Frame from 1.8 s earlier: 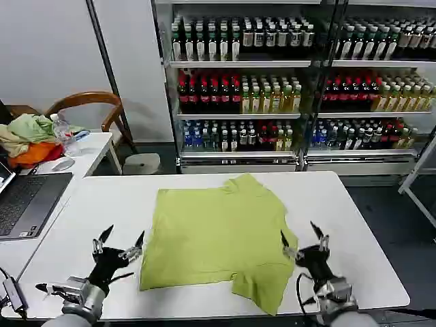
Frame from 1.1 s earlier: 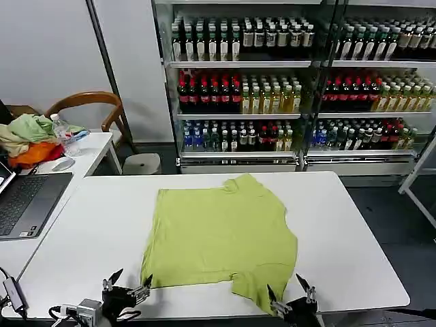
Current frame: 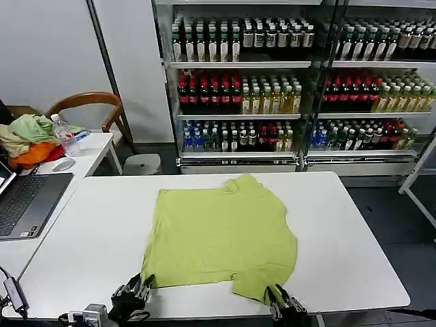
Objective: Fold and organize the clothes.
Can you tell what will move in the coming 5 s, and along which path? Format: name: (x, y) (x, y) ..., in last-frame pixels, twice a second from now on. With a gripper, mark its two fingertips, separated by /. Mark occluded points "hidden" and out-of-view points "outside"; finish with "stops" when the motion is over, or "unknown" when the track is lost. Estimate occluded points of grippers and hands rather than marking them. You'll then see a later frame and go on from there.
lime green T-shirt: (222, 237) (222, 237) (221, 244) (220, 248) (219, 236) (218, 230) (218, 229) (219, 228) (219, 228) (221, 228) (223, 231)
robot's left gripper: (149, 280)/(150, 280) (149, 277)/(150, 277) (145, 287)/(147, 287) (141, 291)/(142, 292) (143, 260)/(144, 261) (147, 245)/(149, 245) (139, 238)/(161, 241) (137, 243)/(159, 247) (150, 254)/(151, 254) (154, 256)/(155, 256) (158, 261)/(159, 261)
robot's right gripper: (271, 288)/(271, 288) (272, 282)/(272, 282) (275, 290)/(275, 290) (275, 287)/(275, 287) (273, 253)/(273, 253) (272, 236)/(272, 236) (263, 239)/(285, 233) (269, 242)/(291, 235) (285, 253)/(285, 253) (285, 255)/(285, 255) (283, 258)/(283, 258)

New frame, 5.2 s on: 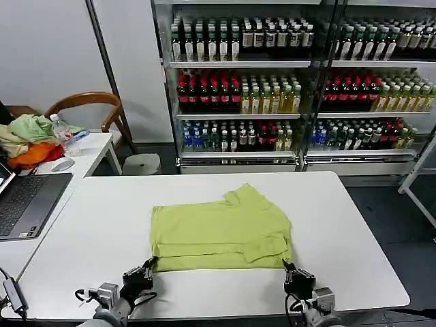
lime green T-shirt: (222, 233) (215, 248) (215, 255) (216, 257) stops
robot's left gripper: (155, 264)/(156, 265) (141, 279)/(142, 279) (129, 283)/(153, 289) (127, 260)/(152, 266) (127, 232)/(150, 236) (131, 221)/(152, 225) (137, 223)/(157, 226) (149, 224)/(150, 224) (151, 226)/(152, 227) stops
robot's right gripper: (283, 260)/(283, 260) (281, 278)/(281, 278) (271, 292)/(295, 282) (283, 270)/(309, 261) (277, 222)/(300, 217) (251, 202)/(271, 197) (236, 197)/(254, 193) (243, 199)/(243, 199) (241, 201)/(241, 201) (242, 201)/(242, 201) (246, 201)/(246, 201)

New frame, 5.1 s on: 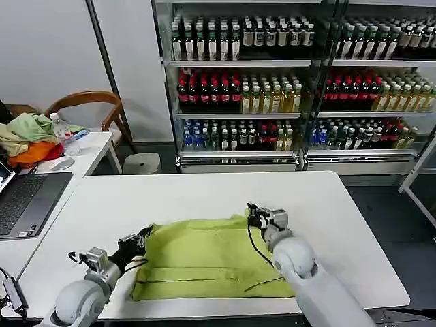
lime green T-shirt: (216, 260) (216, 264) (215, 268) (216, 270) (217, 271) (217, 271) (217, 271) (214, 271) (204, 268) (150, 262) (161, 262)
robot's left gripper: (153, 229)/(154, 229) (154, 240)/(155, 240) (149, 244)/(150, 244) (149, 252)/(150, 252) (138, 254)/(160, 261) (134, 253)/(157, 255) (140, 263)/(142, 263) (148, 267)/(149, 267) (130, 255)/(131, 255) (75, 241)/(77, 241) (115, 231)/(116, 231)
robot's right gripper: (248, 204)/(248, 204) (251, 222)/(251, 222) (258, 230)/(258, 230) (260, 237)/(260, 237) (251, 250)/(273, 242) (256, 254)/(280, 245) (258, 256)/(282, 247) (261, 251)/(286, 243) (263, 249)/(288, 242) (262, 249)/(287, 242) (266, 248)/(291, 242)

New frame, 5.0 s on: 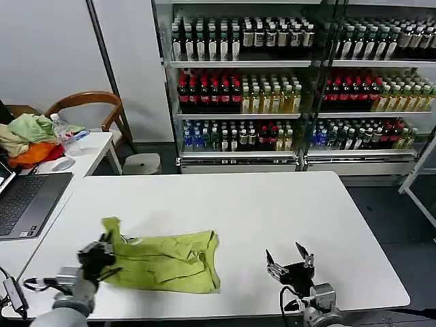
lime green T-shirt: (161, 262) (173, 263) (175, 263) (176, 263) (176, 263) (176, 263) (177, 263) (176, 262) (155, 254) (105, 246) (117, 242)
robot's left gripper: (115, 231)/(116, 231) (170, 238)/(171, 238) (183, 237)/(206, 244) (193, 233)/(217, 240) (152, 236)/(176, 239) (135, 248)/(157, 246) (147, 253)/(148, 253) (149, 255)/(151, 255) (129, 241)/(130, 240) (70, 223)/(73, 223) (134, 231)/(136, 232)

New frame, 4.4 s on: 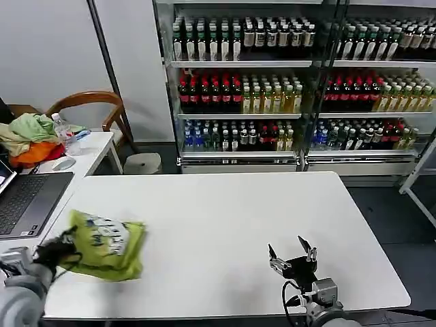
lime green T-shirt: (102, 247) (114, 243) (126, 238) (103, 232) (95, 241) (131, 245) (158, 246) (172, 246) stops
robot's left gripper: (76, 229)/(77, 228) (119, 229)/(122, 229) (149, 224)/(152, 225) (88, 210)/(90, 212) (82, 212)/(85, 213) (157, 231)/(159, 232) (179, 217)/(202, 218) (165, 197)/(189, 198) (117, 199)/(143, 201) (110, 204)/(136, 207) (109, 208)/(135, 211)
robot's right gripper: (268, 243)/(293, 236) (270, 243)/(295, 236) (268, 242)/(293, 235) (267, 242)/(292, 235) (267, 245)/(292, 238) (267, 245)/(292, 237) (268, 241)/(293, 234) (258, 233)/(282, 226) (218, 239)/(239, 235) (197, 245)/(217, 243) (194, 245)/(205, 245)

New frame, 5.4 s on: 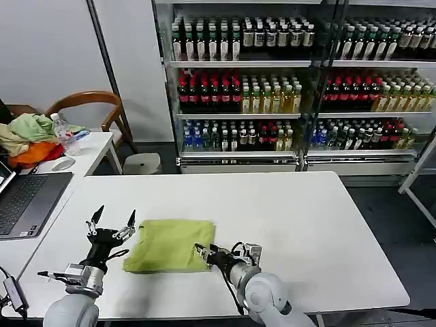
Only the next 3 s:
lime green T-shirt: (172, 246) (174, 245) (192, 236) (211, 231) (221, 230) (225, 230) (225, 230)
robot's right gripper: (200, 247)/(200, 247) (202, 242)/(202, 242) (216, 223)/(216, 223) (236, 216)/(236, 216) (244, 218)/(246, 218) (250, 217)/(270, 214) (269, 191)/(291, 187)

